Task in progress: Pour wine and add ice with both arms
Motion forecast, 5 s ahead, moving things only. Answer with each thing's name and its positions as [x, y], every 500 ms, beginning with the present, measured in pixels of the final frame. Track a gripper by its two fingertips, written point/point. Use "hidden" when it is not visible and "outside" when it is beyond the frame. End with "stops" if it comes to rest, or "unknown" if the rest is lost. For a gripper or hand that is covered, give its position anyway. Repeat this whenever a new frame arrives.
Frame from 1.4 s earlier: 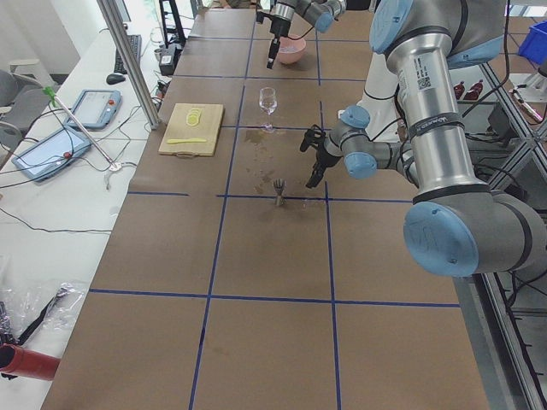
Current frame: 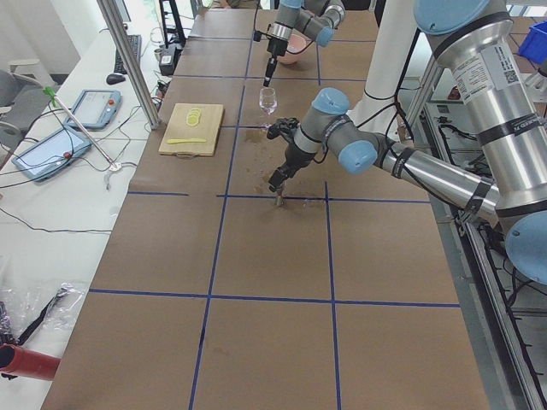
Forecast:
robot's left gripper: [271, 190]/[288, 178] [252, 202]/[272, 192] [222, 228]/[247, 218] [212, 239]/[238, 229] [210, 245]/[235, 233] [217, 257]/[239, 237] [232, 281]/[246, 253] [239, 292]/[245, 262] stops
robot's right gripper: [264, 88]/[265, 87] [264, 86]/[265, 85] [260, 75]/[263, 73] [254, 46]/[257, 42] [251, 25]/[252, 17] [257, 10]/[253, 1] [265, 3]/outside [269, 1]/outside [275, 6]/outside stops

